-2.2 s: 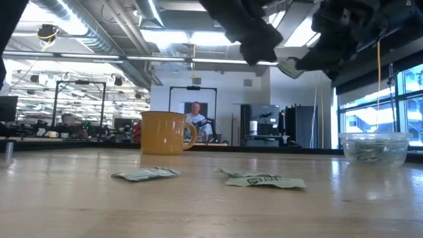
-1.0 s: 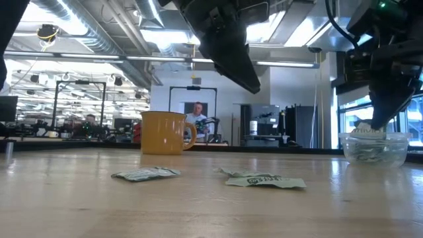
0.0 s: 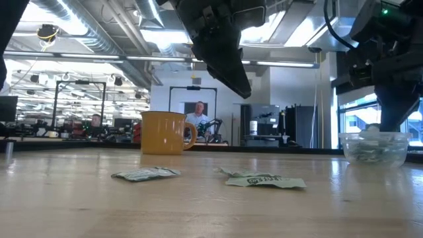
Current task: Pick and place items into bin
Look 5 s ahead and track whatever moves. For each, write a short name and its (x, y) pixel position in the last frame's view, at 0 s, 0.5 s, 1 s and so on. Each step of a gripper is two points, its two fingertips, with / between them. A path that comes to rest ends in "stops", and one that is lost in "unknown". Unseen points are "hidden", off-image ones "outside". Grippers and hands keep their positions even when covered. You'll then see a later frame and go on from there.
pale green sweetener packet: (145, 174) (145, 174) (145, 174) (145, 174) (146, 173) (162, 162) (231, 114) (271, 70) (282, 59) (282, 58) (286, 60)
robot's left gripper: (246, 97)/(246, 93) (242, 99)/(241, 96) (196, 106)/(189, 102) (168, 161)/(158, 163) (154, 182)/(148, 184) (161, 161)/(161, 161) (229, 109)/(229, 109) (266, 64)/(266, 64) (272, 52)/(272, 52) (273, 51)/(273, 52) (275, 48)/(278, 50)
robot's right gripper: (384, 133)/(384, 134) (373, 131)/(376, 133) (349, 115)/(351, 117) (341, 110)/(343, 113) (341, 110)/(343, 113) (341, 110)/(343, 113) (311, 72)/(308, 78) (301, 61)/(296, 66) (288, 64)/(286, 69) (283, 54)/(282, 60) (284, 60)/(284, 61)

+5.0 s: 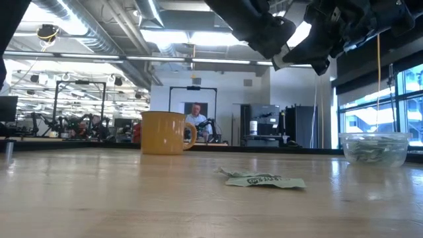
pale green sweetener packet: (282, 58) (340, 89) (357, 112) (370, 132) (372, 136) (377, 140) stops
robot's left gripper: (275, 49)/(278, 50) (264, 76)/(267, 77) (265, 80)/(264, 76) (262, 82)/(261, 77) (260, 82)/(260, 76) (246, 92)/(244, 87) (241, 133)/(237, 130) (233, 155)/(223, 160) (221, 168)/(210, 178) (230, 164)/(220, 175) (228, 169)/(224, 174)
robot's right gripper: (283, 60)/(283, 60) (334, 84)/(334, 85) (380, 115)/(380, 116) (376, 132)/(376, 132) (376, 131)/(376, 134) (366, 132)/(366, 134) (355, 127)/(355, 129) stops

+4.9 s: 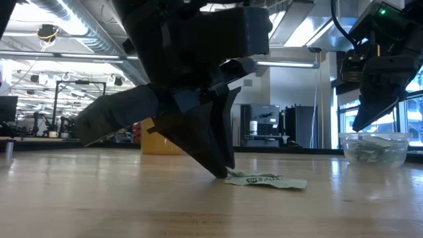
pale green sweetener packet: (252, 175) (246, 170) (267, 126) (305, 98) (317, 88) (316, 86) (320, 82) (336, 92) (358, 114) (372, 122) (378, 136)
robot's left gripper: (229, 168)/(223, 174) (223, 168)/(223, 168) (250, 122)/(250, 122) (299, 93)/(299, 93) (305, 87)/(305, 87) (306, 83)/(306, 83) (312, 75)/(312, 75) (311, 76)/(312, 74) (279, 93)/(279, 92) (274, 97)/(273, 96) (270, 99)/(268, 97)
robot's right gripper: (354, 126)/(355, 129) (354, 124)/(355, 127) (329, 87)/(327, 91) (337, 65)/(329, 69) (329, 80)/(321, 83) (326, 78)/(319, 80) (327, 78)/(319, 80) (326, 82)/(325, 83) (356, 111)/(356, 111) (378, 119)/(378, 119) (381, 134)/(381, 134)

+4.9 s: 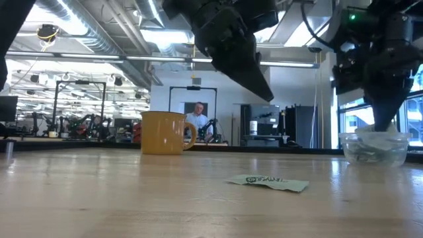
pale green sweetener packet: (377, 134) (378, 142) stops
pale green sweetener packet: (269, 182) (269, 182) (269, 182) (269, 182) (265, 181) (259, 179) (258, 135) (262, 71) (277, 52) (278, 50) (314, 67)
robot's left gripper: (270, 99)/(268, 98) (269, 99)/(266, 97) (270, 97)/(266, 96) (265, 114)/(258, 112) (252, 173)/(247, 177) (238, 177)/(237, 178) (235, 154)/(235, 154) (250, 69)/(250, 69) (264, 51)/(264, 51) (267, 48)/(267, 48) (268, 46)/(271, 50)
robot's right gripper: (380, 130)/(380, 130) (383, 143)/(383, 143) (365, 125)/(365, 126) (347, 108)/(347, 110) (342, 105)/(342, 108) (342, 105)/(342, 108) (336, 102)/(335, 105) (304, 57)/(298, 64) (292, 47)/(287, 54) (291, 47)/(287, 53) (292, 54)/(292, 54)

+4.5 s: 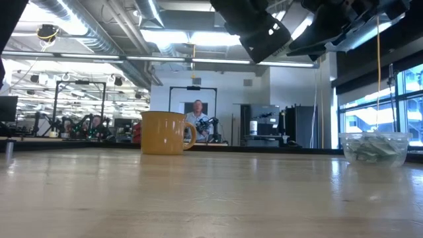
pale green sweetener packet: (278, 50) (314, 67) (349, 84) (366, 103) (371, 123) (373, 136) (371, 138) stops
robot's left gripper: (267, 48)/(267, 48) (268, 46)/(271, 50) (245, 45)/(248, 42) (214, 24)/(214, 17) (209, 28)/(208, 20) (208, 30)/(208, 23) (195, 24)/(195, 18) (157, 27)/(156, 20) (132, 38)/(131, 32) (125, 49)/(125, 44) (124, 63)/(125, 59)
robot's right gripper: (291, 47)/(287, 53) (292, 54)/(292, 54) (354, 76)/(354, 76) (379, 103)/(379, 103) (375, 126)/(375, 126) (381, 137)/(381, 137) (372, 133)/(373, 137) (329, 80)/(330, 87) (322, 55)/(321, 62) (338, 45)/(335, 53) (338, 50)/(335, 58)

